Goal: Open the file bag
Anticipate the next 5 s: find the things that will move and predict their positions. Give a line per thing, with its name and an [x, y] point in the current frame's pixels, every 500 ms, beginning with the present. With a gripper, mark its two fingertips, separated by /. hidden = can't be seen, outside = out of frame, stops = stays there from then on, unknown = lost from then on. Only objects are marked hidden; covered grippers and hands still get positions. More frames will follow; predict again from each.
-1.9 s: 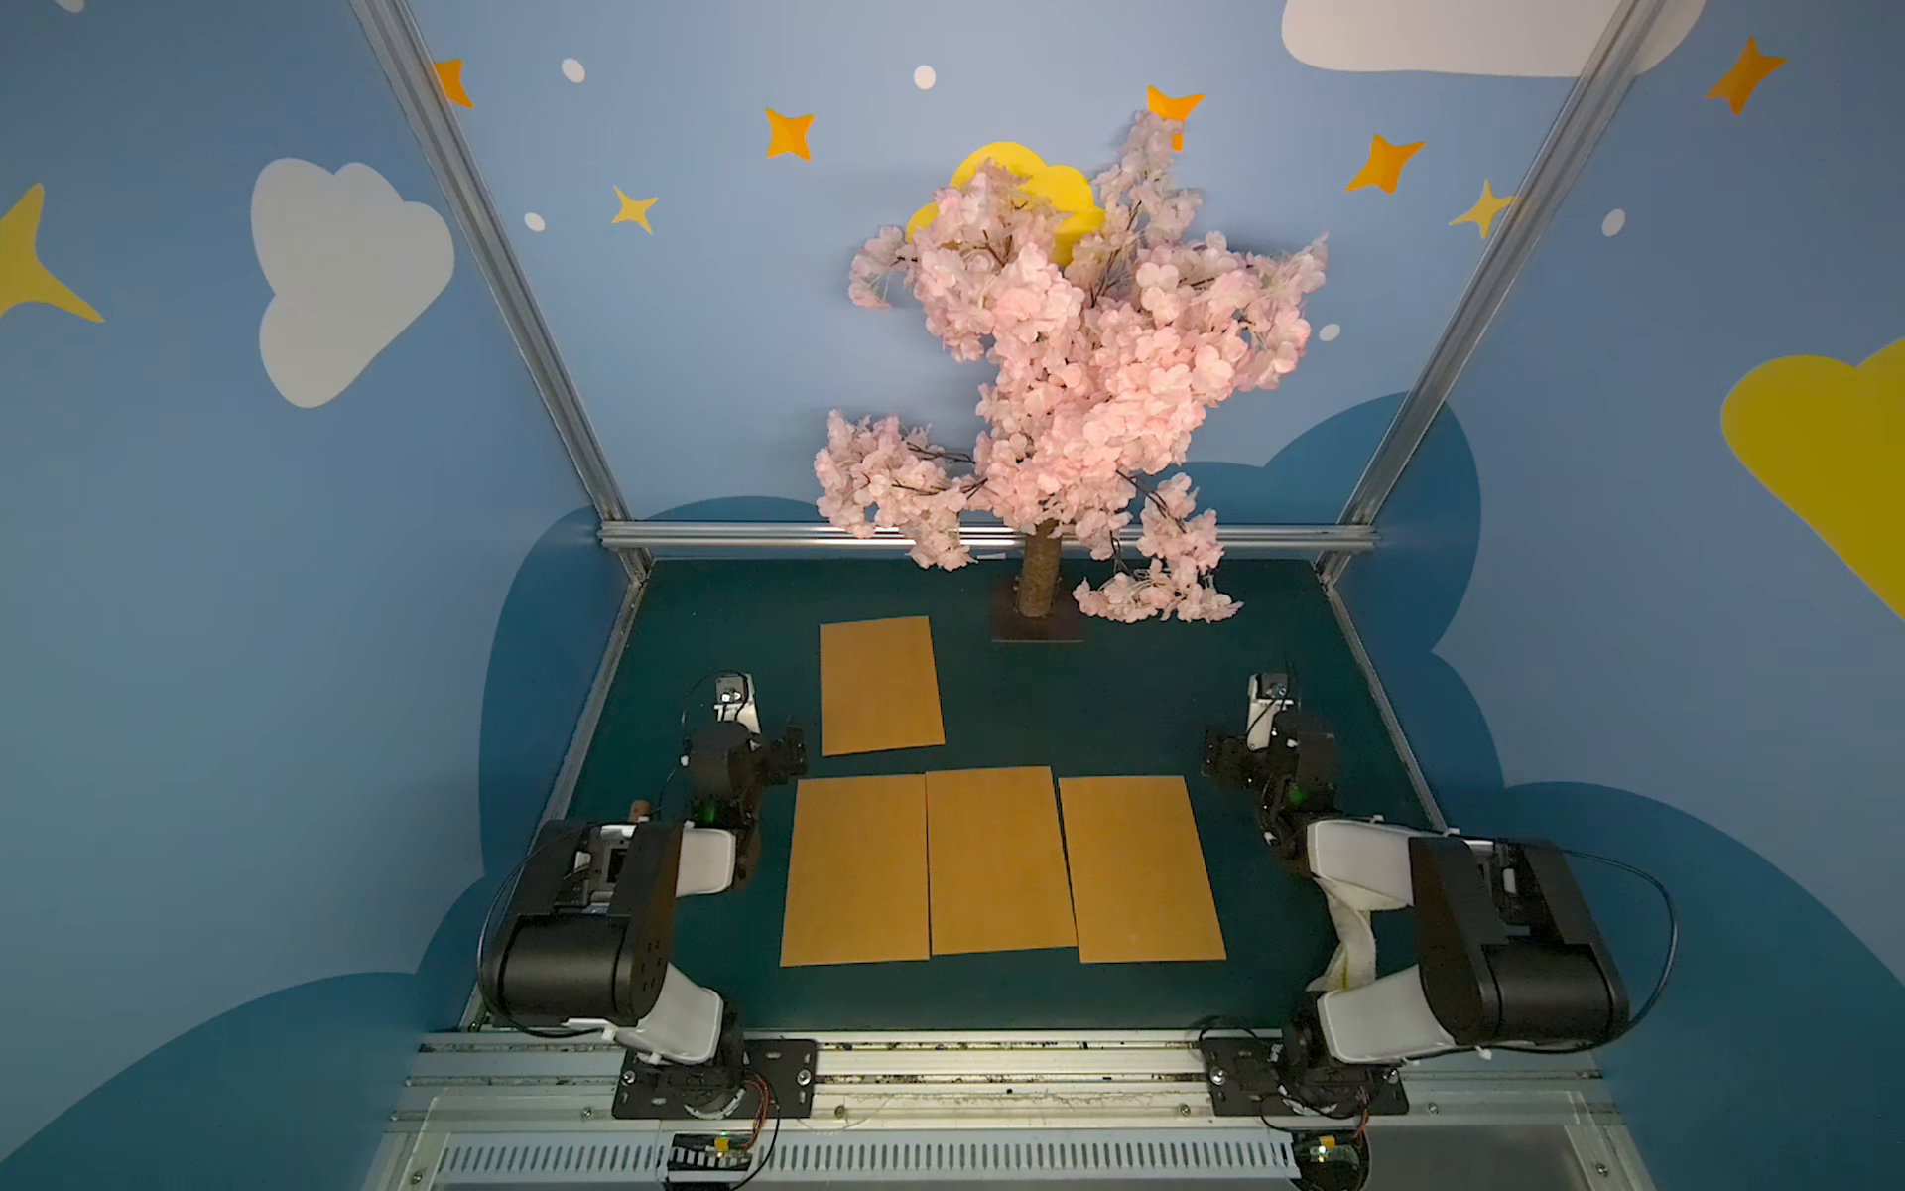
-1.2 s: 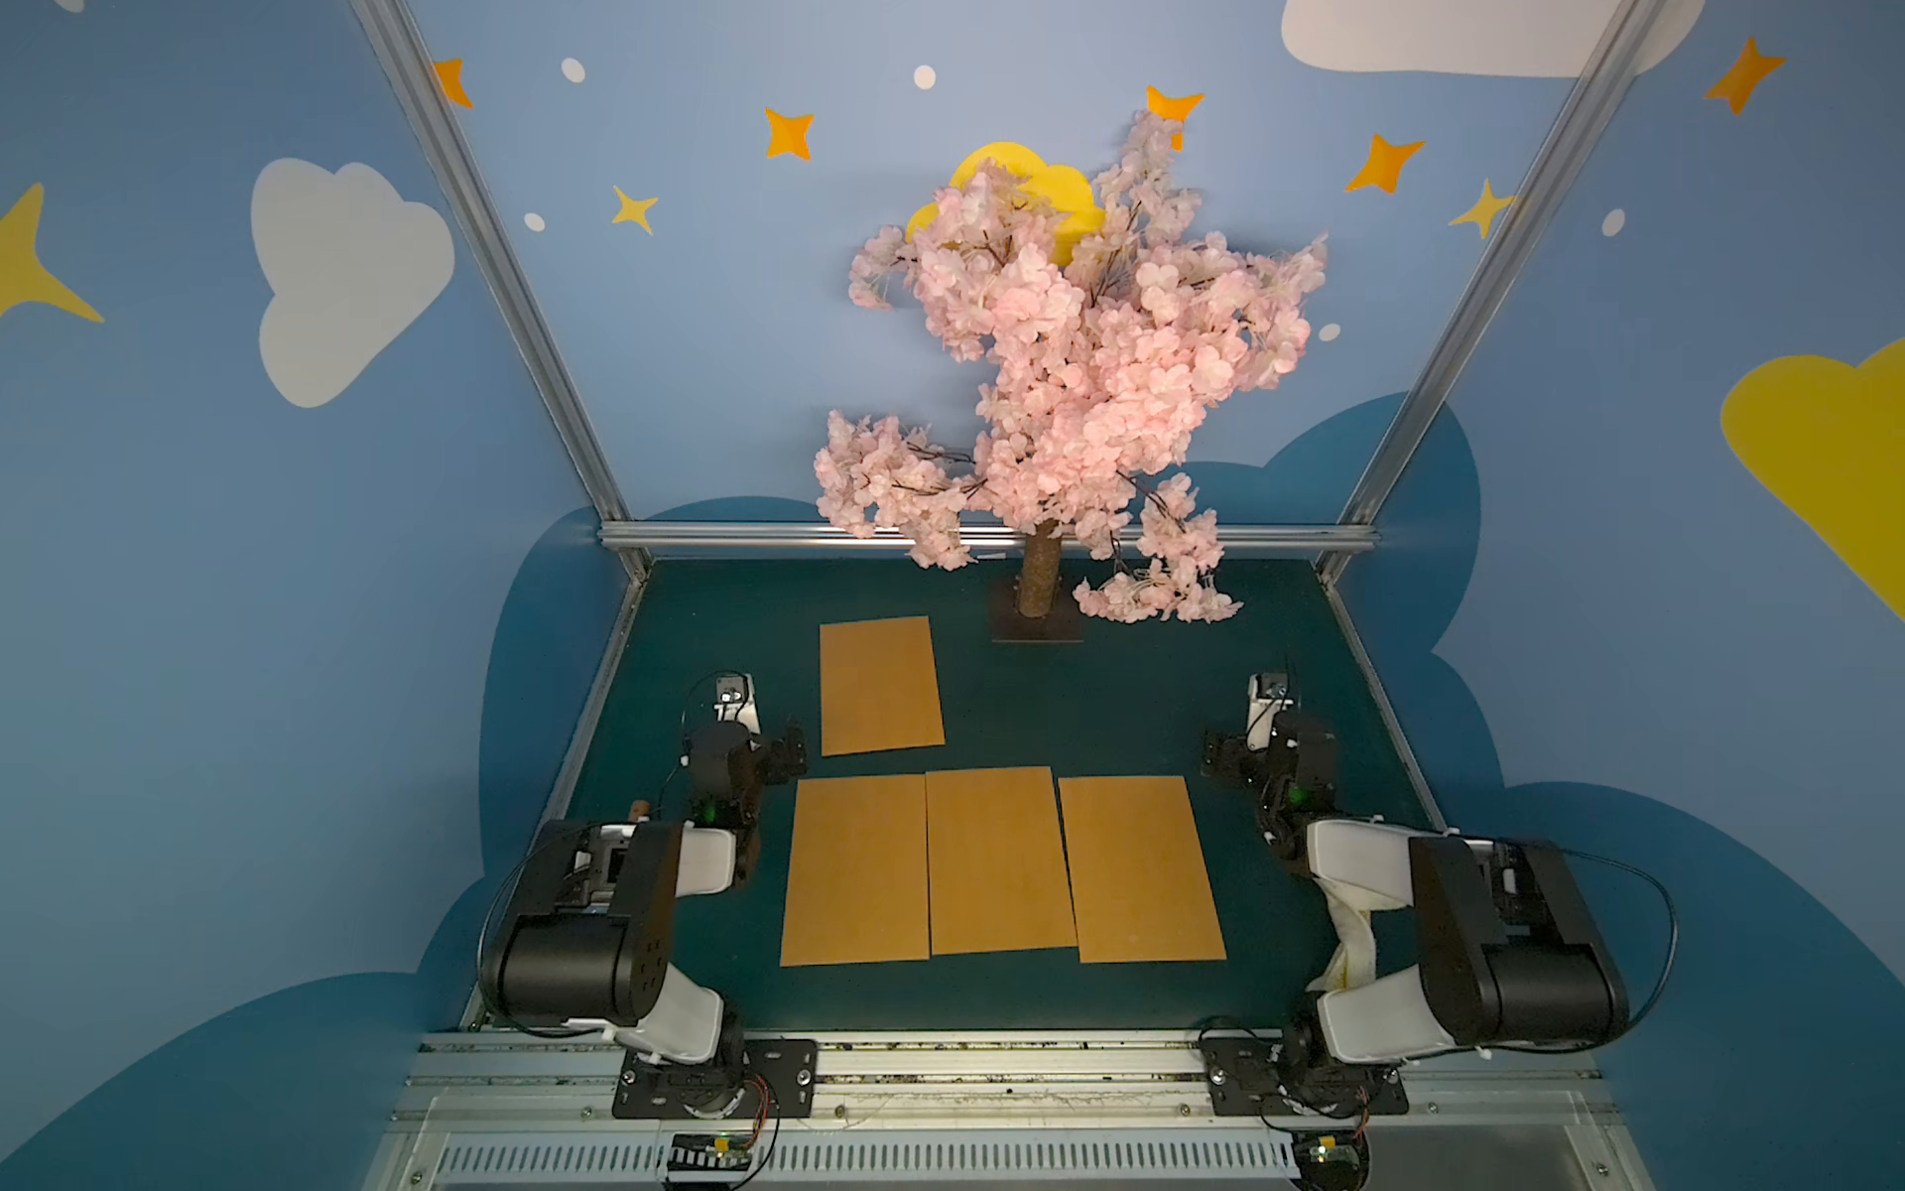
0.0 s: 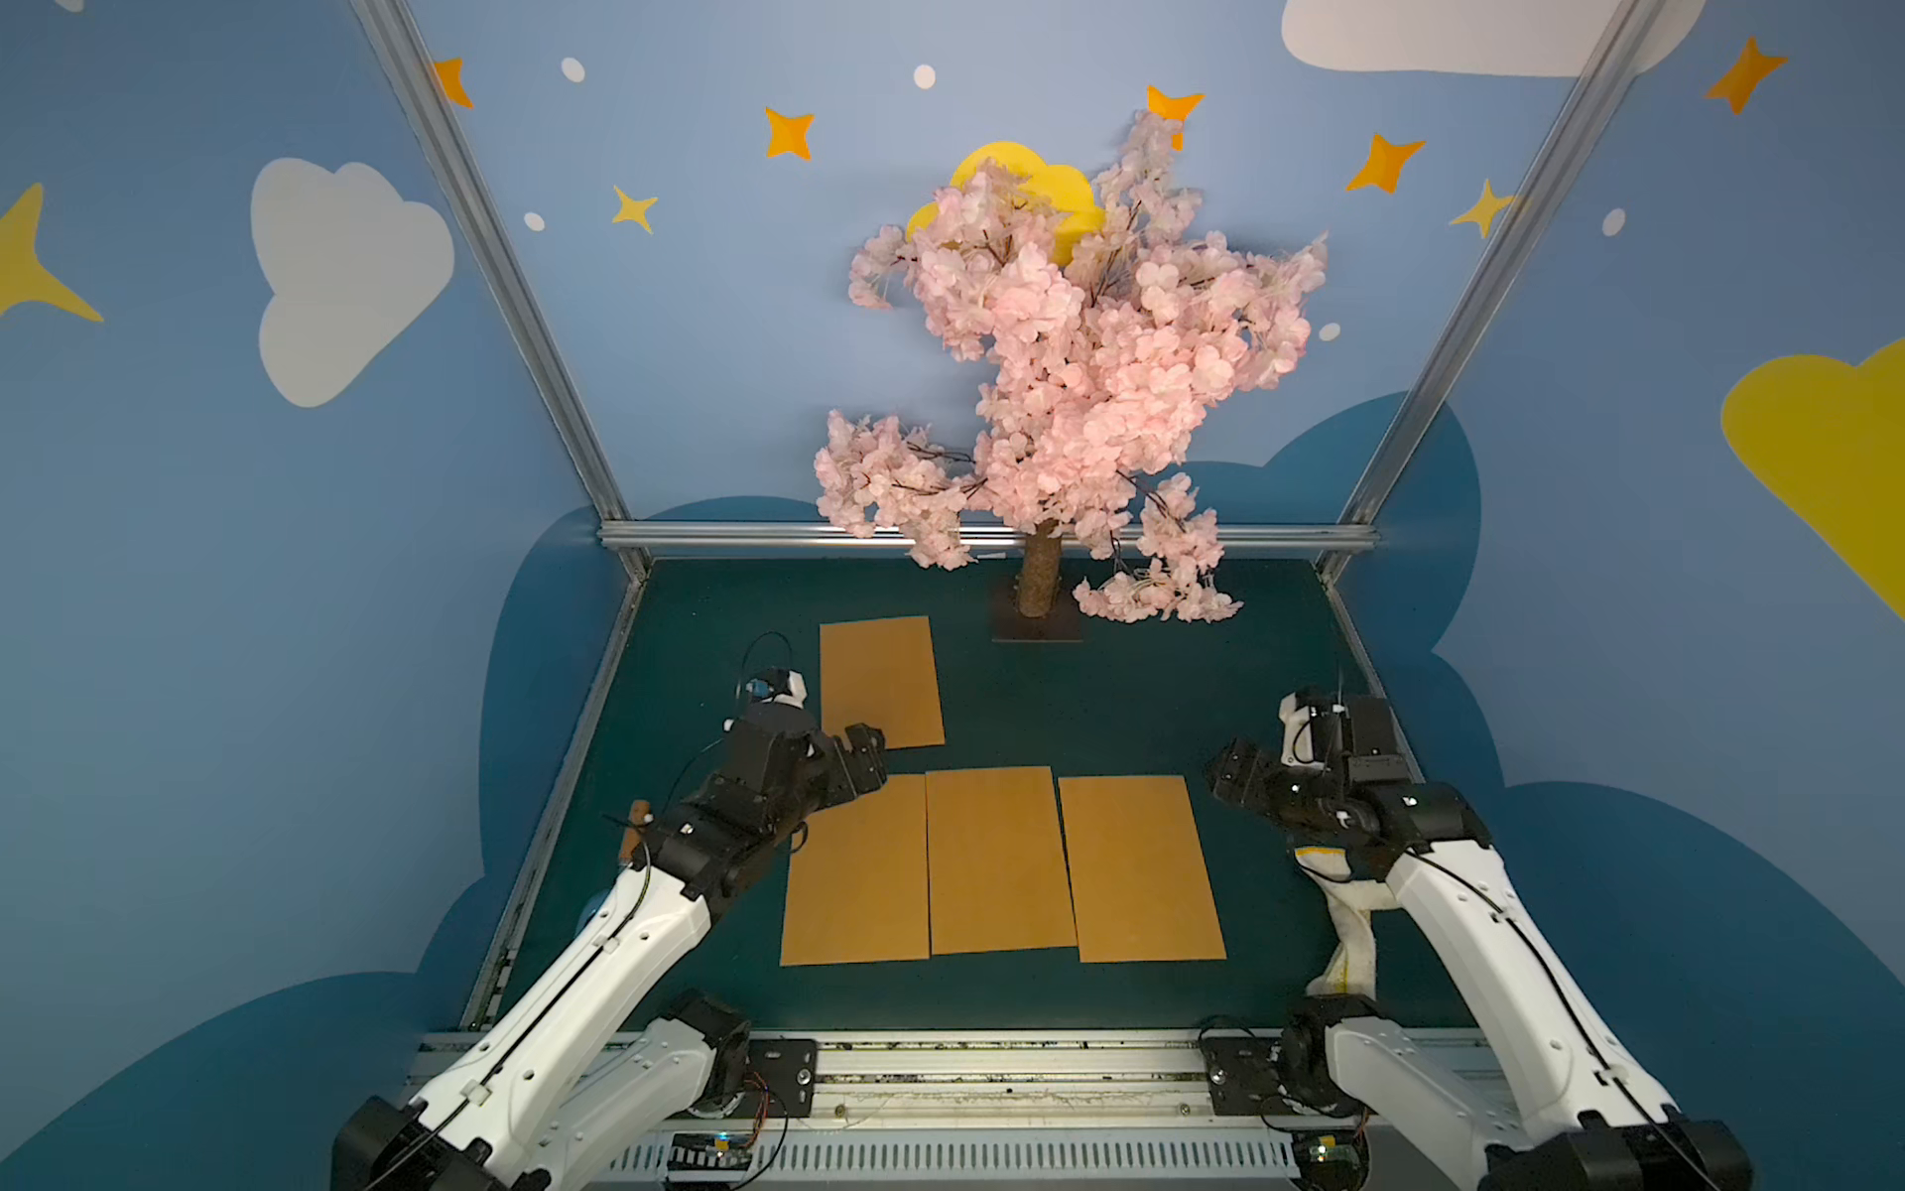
robot's left gripper: [810, 760]/[880, 739] [964, 811]/[996, 811] [1055, 831]/[1066, 831] [1067, 848]/[1075, 848] stops
robot's right gripper: [1210, 770]/[1270, 799] [1178, 821]/[1238, 851] [1168, 830]/[1225, 859] [1158, 832]/[1212, 860] [1159, 843]/[1213, 871] [1158, 845]/[1213, 873] [1157, 846]/[1212, 873] [1154, 851]/[1211, 873] [1153, 853]/[1211, 873] [1143, 854]/[1200, 872] [1125, 843]/[1176, 862]

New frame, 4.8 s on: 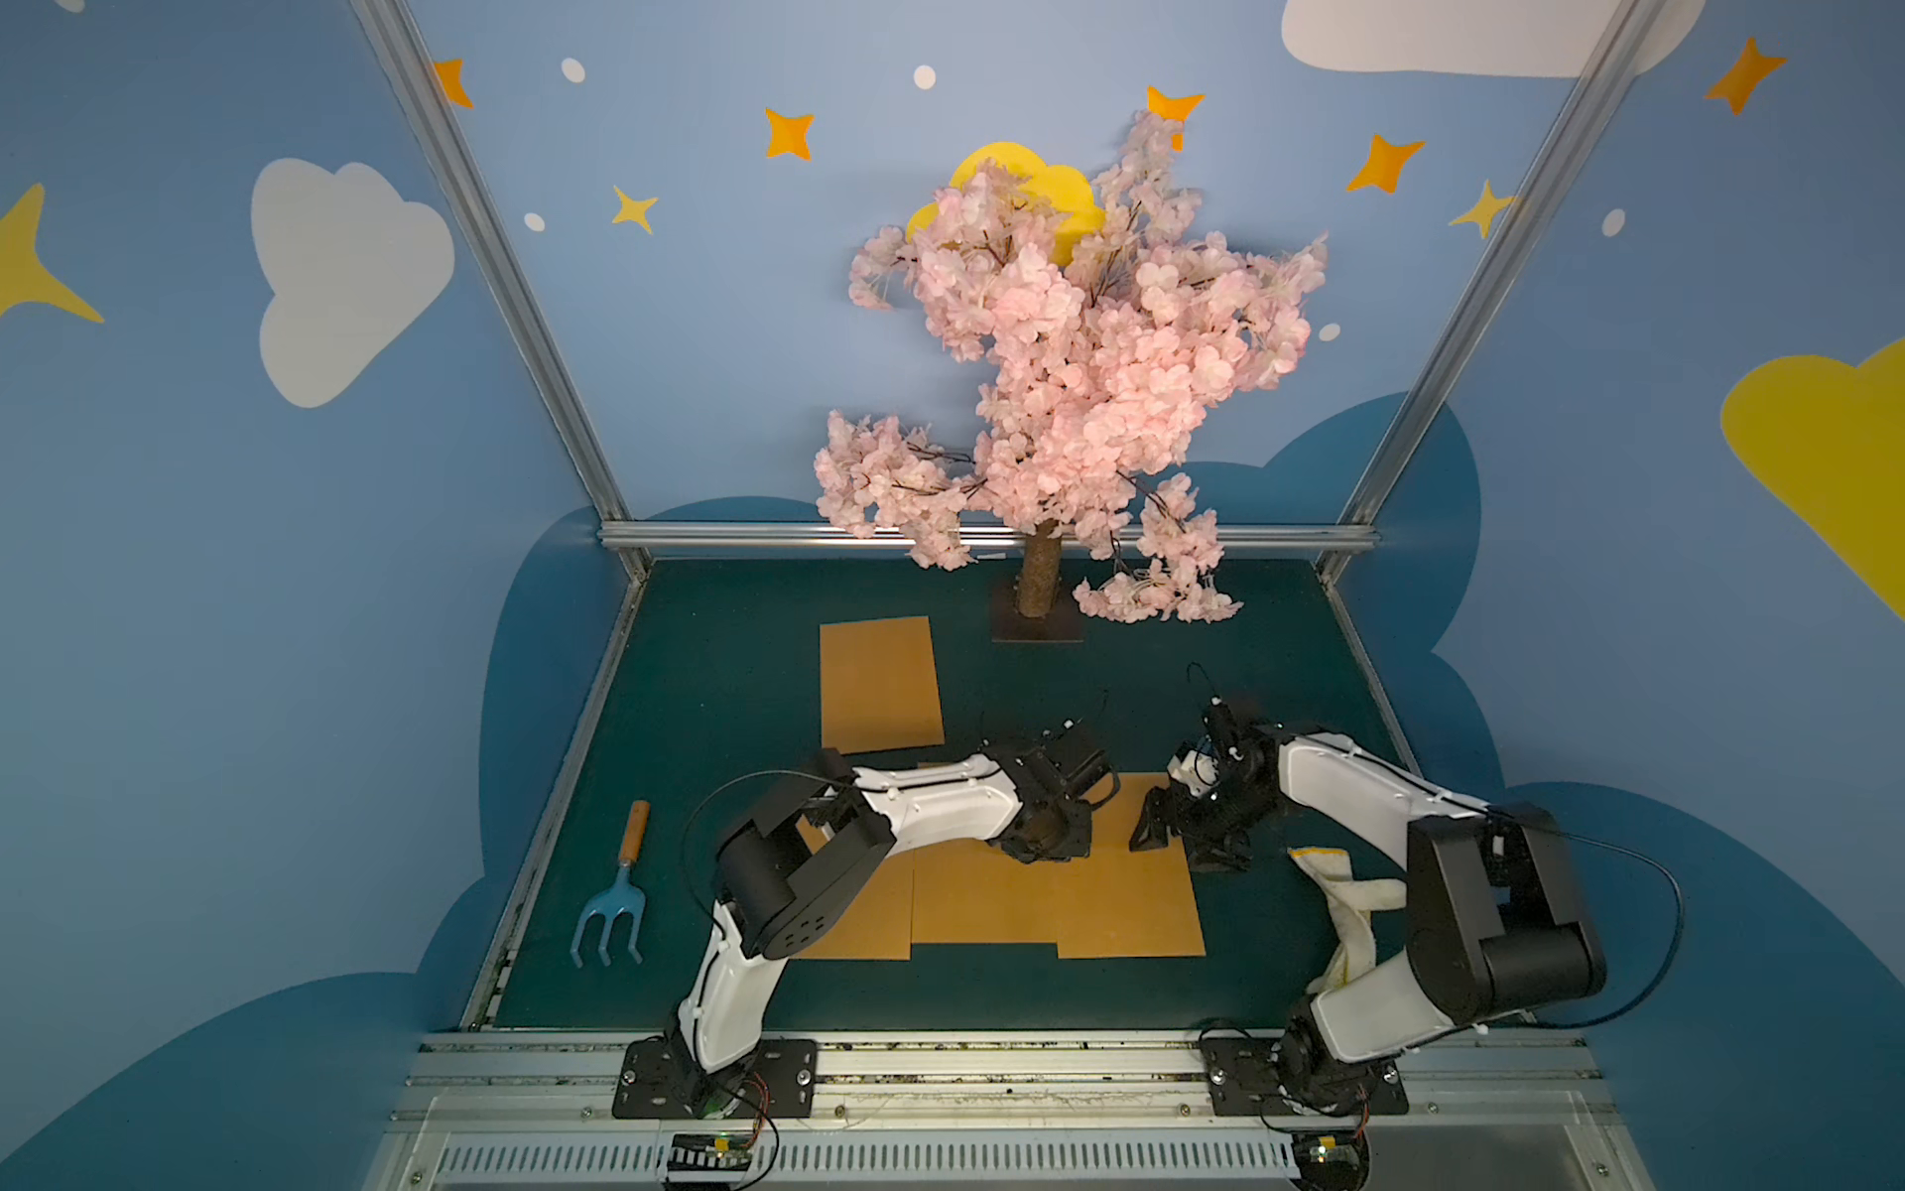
brown paper file bag: [1119, 863] [1096, 855] [1073, 850] [1064, 849] [1058, 846] [1053, 839] [1057, 831] [1067, 827] [1075, 825] [1066, 831] [1079, 814]
brown paper file bag: [982, 852] [961, 846] [942, 841] [928, 840] stops
brown paper file bag: [845, 863] [825, 859] [807, 855] [797, 850] [783, 846] stops
robot's left gripper: [1062, 847]/[1065, 847] [1061, 844]/[1064, 844] [1064, 840]/[1067, 840] [1075, 841]/[1078, 841] [1085, 838]/[1088, 838] [1080, 834]/[1092, 834] [1014, 787]/[1045, 785] [986, 792]/[1018, 787] [1001, 801]/[1023, 797] stops
robot's right gripper: [1131, 848]/[1185, 867] [1117, 836]/[1163, 858] [1115, 831]/[1138, 845] [1116, 847]/[1131, 857] [1115, 861]/[1119, 863] [1115, 860]/[1115, 860] [1126, 839]/[1126, 839] [1137, 838]/[1138, 838] [1139, 830]/[1139, 830] [1122, 832]/[1127, 835] [1113, 828]/[1114, 828]

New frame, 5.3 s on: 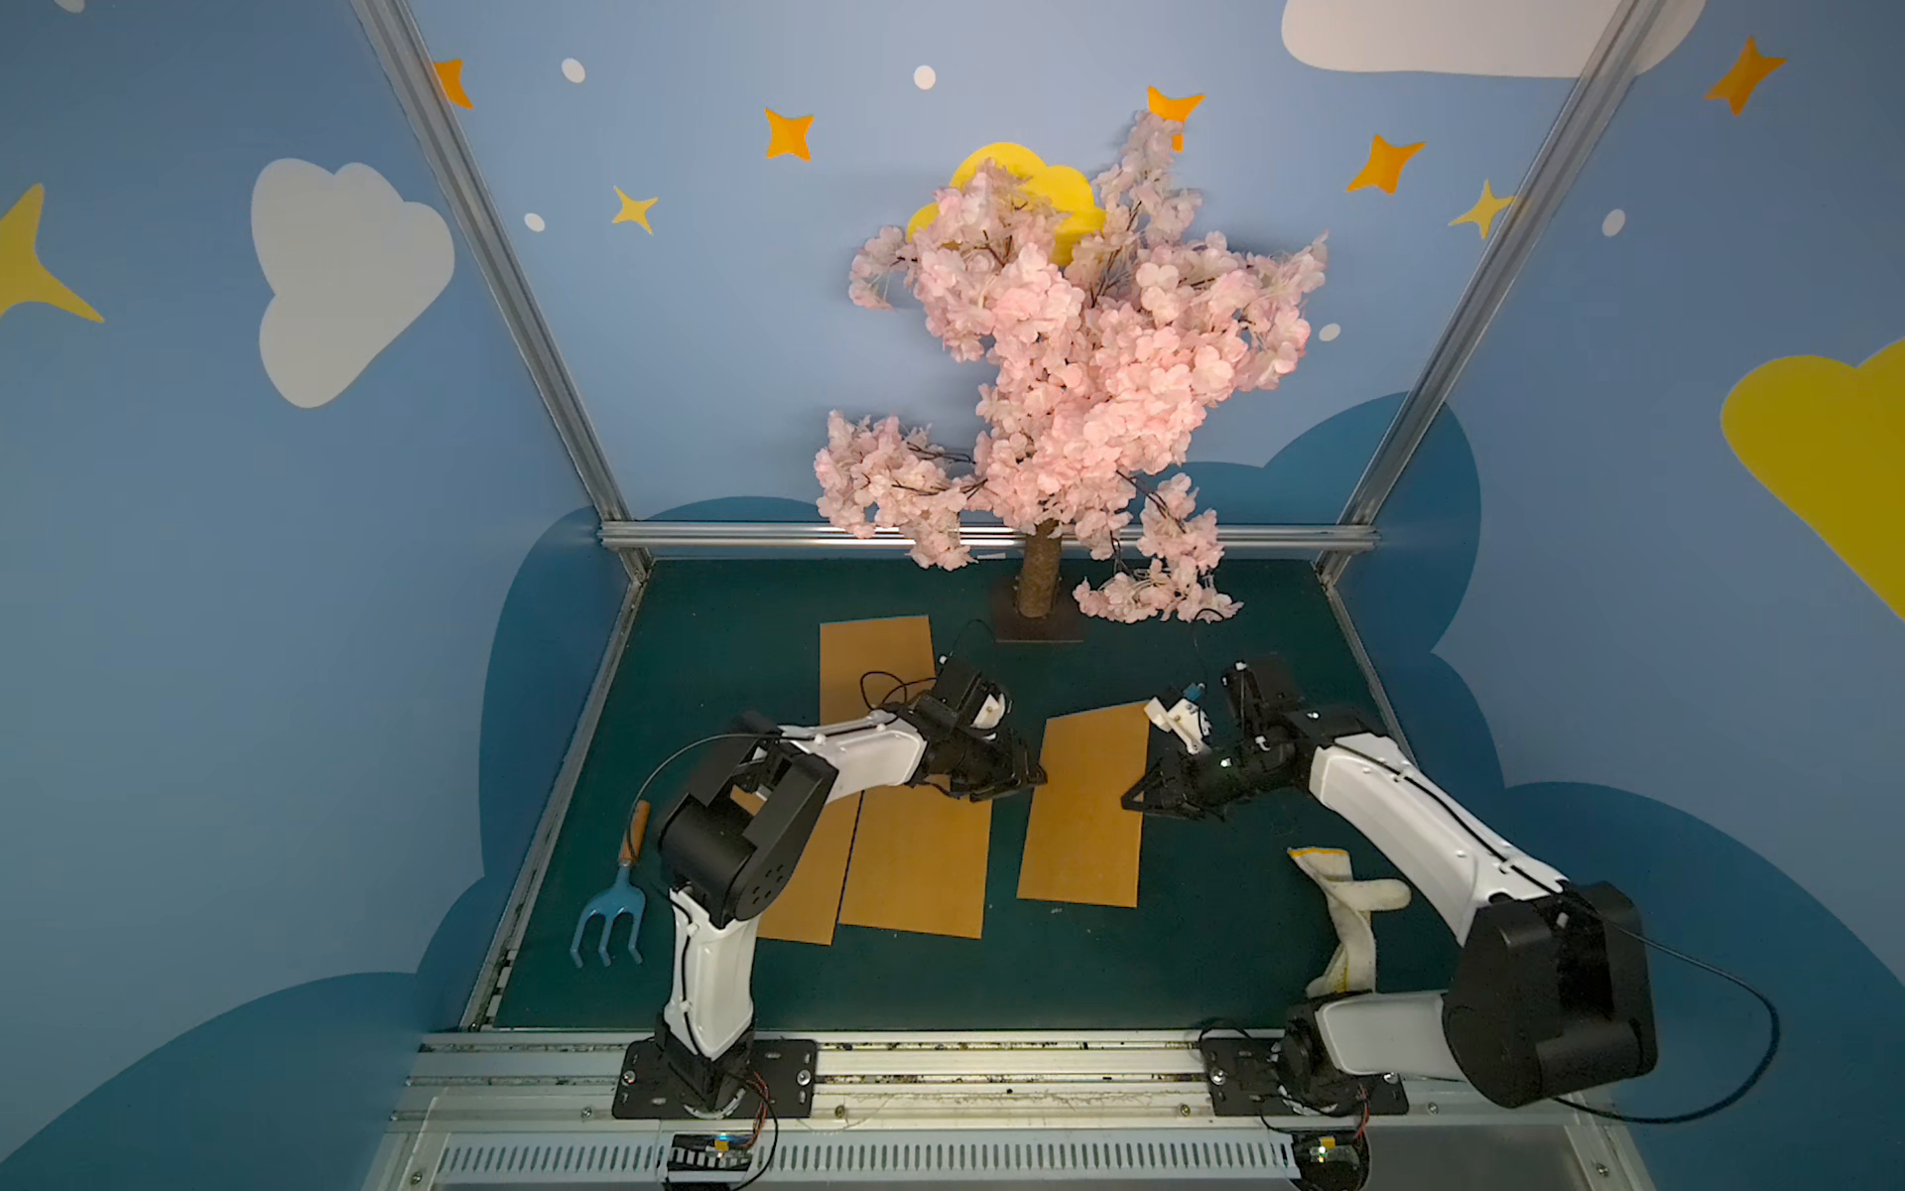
brown paper file bag: [1086, 804] [1086, 787] [1085, 772] [1082, 763] [1081, 756] [1078, 735] [1073, 727] [1056, 742] [1037, 761] [1018, 780] [1006, 771]
robot's left gripper: [1018, 785]/[1043, 777] [1022, 735]/[1040, 720] [1035, 719]/[1051, 704] [1036, 696]/[1040, 692] [1036, 687]/[1036, 687] [1022, 668]/[1022, 668] [1012, 666]/[1013, 666] [999, 686]/[1012, 670] [950, 680]/[991, 670] [966, 697]/[1018, 697] [978, 674]/[1025, 675]
robot's right gripper: [1126, 803]/[1126, 803] [1136, 783]/[1137, 783] [1132, 777]/[1132, 777] [1129, 769]/[1129, 769] [1121, 763]/[1133, 769] [1122, 782]/[1133, 789] [1120, 791]/[1126, 795] [1125, 784]/[1126, 784] [1107, 806]/[1107, 806] [1074, 829]/[1074, 829] [1052, 825]/[1053, 825]

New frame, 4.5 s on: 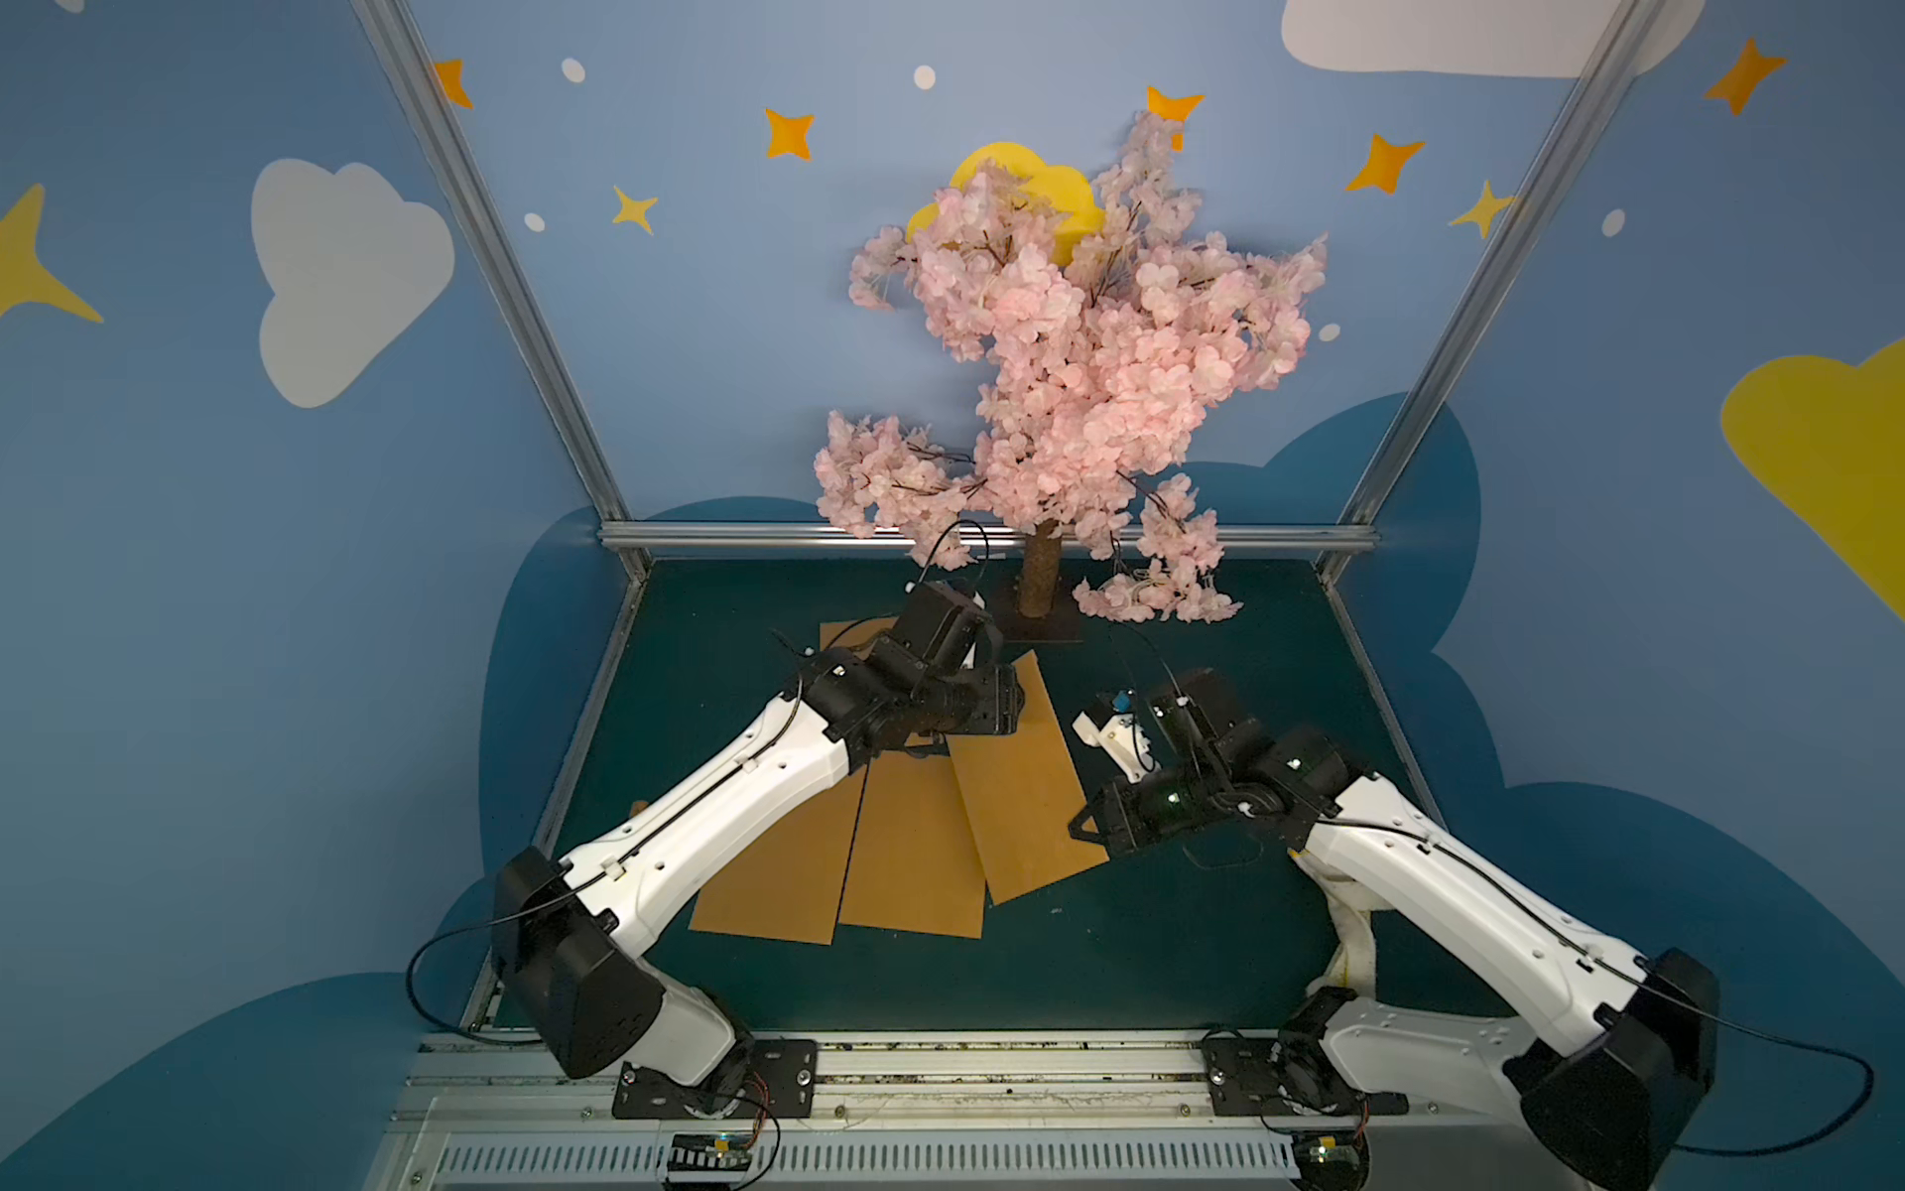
brown paper file bag: [1018, 780] [1006, 771] [994, 762] [994, 762] [1001, 758] [1012, 752] [1017, 745] [1020, 747] [1058, 740] stops
robot's left gripper: [966, 697]/[1018, 697] [978, 674]/[1025, 675] [984, 677]/[1023, 677] [985, 676]/[1012, 676] [988, 674]/[1007, 674] [1003, 673]/[1003, 673] [986, 659]/[987, 659] [975, 671]/[975, 671] [990, 664]/[990, 664] [998, 667]/[998, 667] [995, 682]/[1005, 673]
robot's right gripper: [1074, 829]/[1074, 829] [1052, 825]/[1053, 825] [1042, 811]/[1043, 811] [1038, 811]/[1039, 810] [1041, 808]/[1043, 807] [1043, 807]/[1044, 806] [1015, 803]/[1054, 789] [1093, 752]/[1135, 750] [1102, 714]/[1133, 723] [1101, 715]/[1116, 723] [1106, 713]/[1106, 714]

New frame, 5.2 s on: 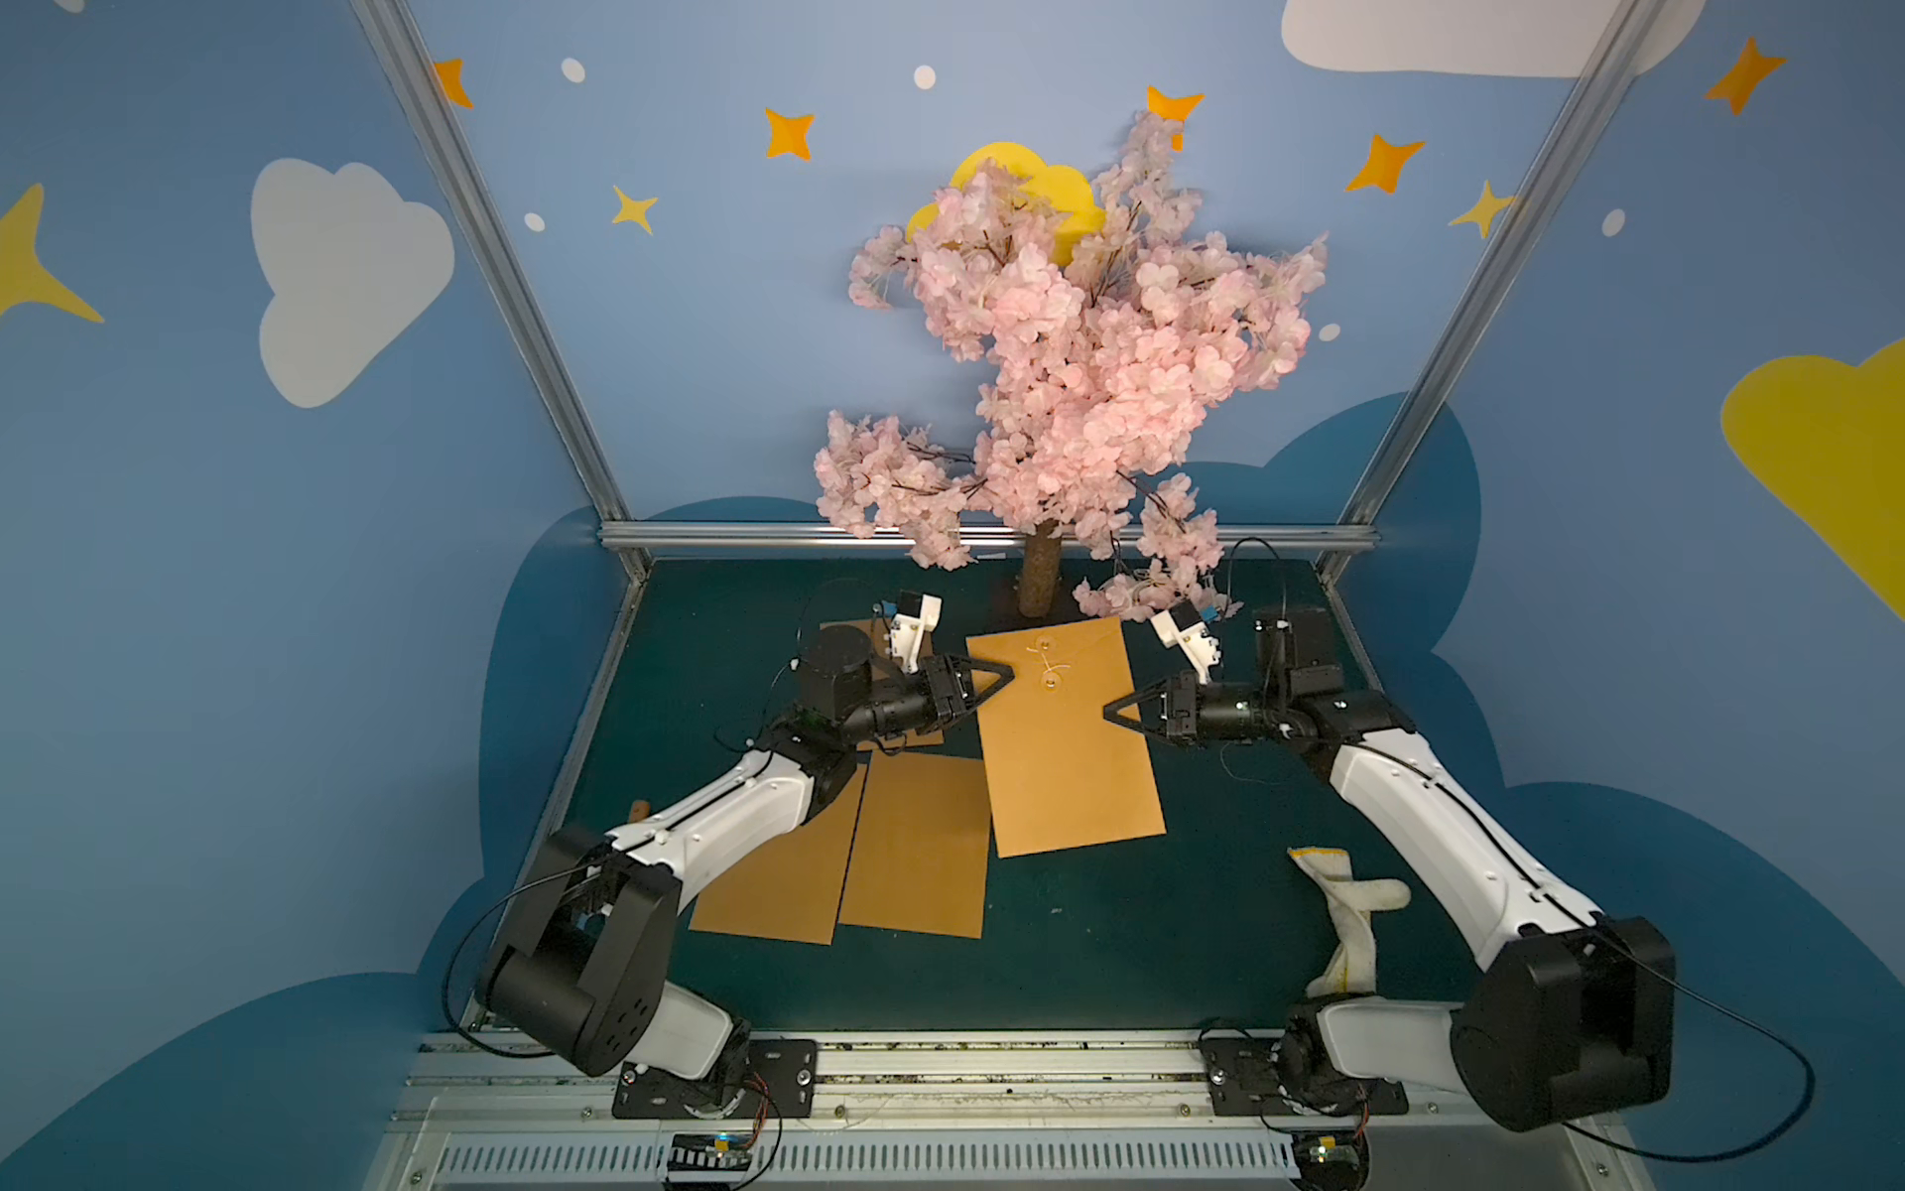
brown paper file bag: [1063, 735] [1058, 742] [1055, 744] [1057, 748] [1061, 750] [1063, 750] [1063, 750] [1060, 741] [1053, 763] [1046, 784] [1042, 779]
robot's left gripper: [1003, 682]/[1012, 675] [1012, 681]/[1012, 681] [1005, 681]/[1006, 681] [1019, 687]/[1019, 687] [1023, 690]/[1023, 690] [1023, 691]/[1023, 691] [1023, 690]/[1023, 690] [1017, 679]/[1017, 679] [1003, 694]/[1003, 694] [999, 737]/[999, 737] [1006, 720]/[1006, 720]
robot's right gripper: [1105, 713]/[1105, 713] [1103, 719]/[1111, 723] [1120, 703]/[1130, 704] [1078, 695]/[1089, 698] [1067, 675]/[1082, 680] [1062, 679]/[1068, 681] [1059, 682]/[1059, 683] [1051, 710]/[1051, 710] [1096, 711]/[1096, 711] [1067, 673]/[1067, 673] [1012, 699]/[1013, 699]

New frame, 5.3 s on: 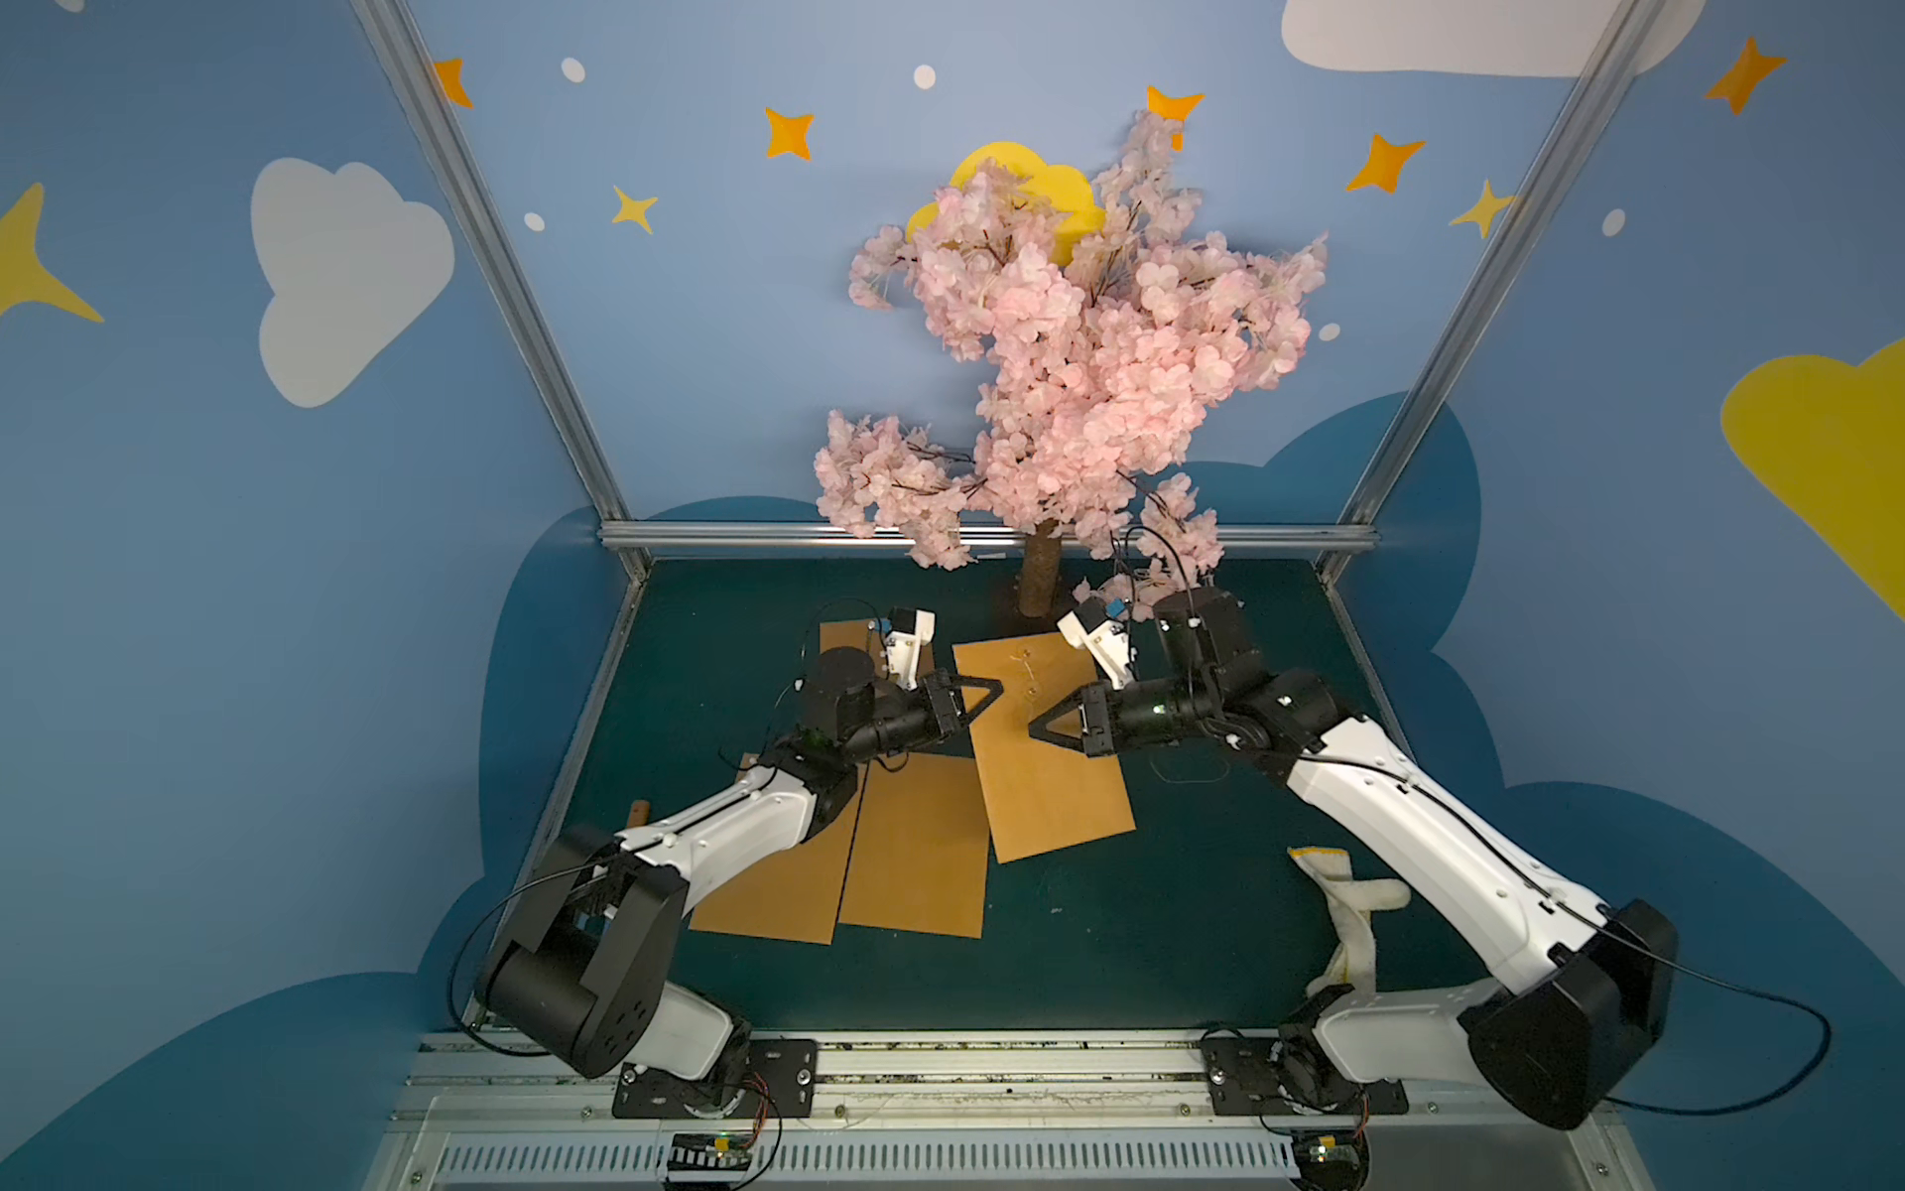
brown paper file bag: [1042, 744] [1032, 743] [1022, 783] [1025, 794] [1040, 743] [1035, 722] [1022, 721] [1010, 748] [1009, 773] stops
robot's left gripper: [998, 687]/[998, 687] [987, 680]/[987, 680] [975, 727]/[975, 727] [983, 741]/[983, 741] [1002, 686]/[1002, 686] [986, 632]/[986, 632] [971, 664]/[971, 664] [958, 692]/[958, 692] [962, 713]/[962, 713] [974, 735]/[974, 735] [979, 706]/[979, 706]
robot's right gripper: [1032, 731]/[1032, 731] [1099, 719]/[1099, 719] [1106, 673]/[1106, 673] [1051, 638]/[1051, 638] [987, 710]/[987, 710] [1061, 732]/[1062, 732] [1136, 687]/[1136, 687] [1146, 656]/[1146, 656] [1147, 617]/[1147, 617] [1088, 616]/[1088, 616] [1077, 707]/[1088, 707]

